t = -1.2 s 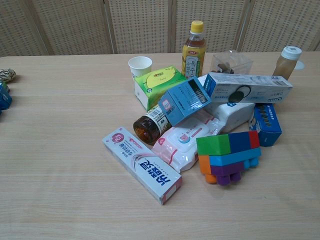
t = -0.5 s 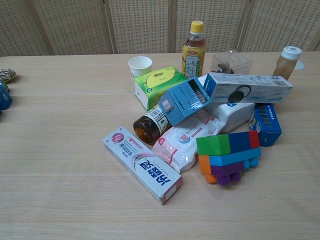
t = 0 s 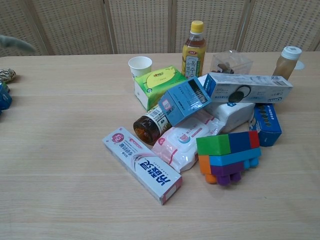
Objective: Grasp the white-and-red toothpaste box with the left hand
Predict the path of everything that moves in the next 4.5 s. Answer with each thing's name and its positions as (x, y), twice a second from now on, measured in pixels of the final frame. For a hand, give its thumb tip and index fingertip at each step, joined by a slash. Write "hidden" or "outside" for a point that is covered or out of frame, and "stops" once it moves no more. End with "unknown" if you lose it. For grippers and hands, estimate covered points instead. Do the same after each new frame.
white-and-red toothpaste box: (142, 164) (142, 164) (142, 164) (142, 165) (139, 168) (129, 176) (117, 159) (87, 99) (35, 10) (18, 5)
left robot hand: (0, 102)/(35, 50) (65, 145)/(105, 97) (99, 169)/(138, 127) (111, 181)/(148, 142) (114, 186)/(149, 150) (111, 188)/(137, 157) (101, 173)/(123, 142) (75, 116)/(93, 85) (31, 23)/(41, 0) (34, 8)/(35, 0)

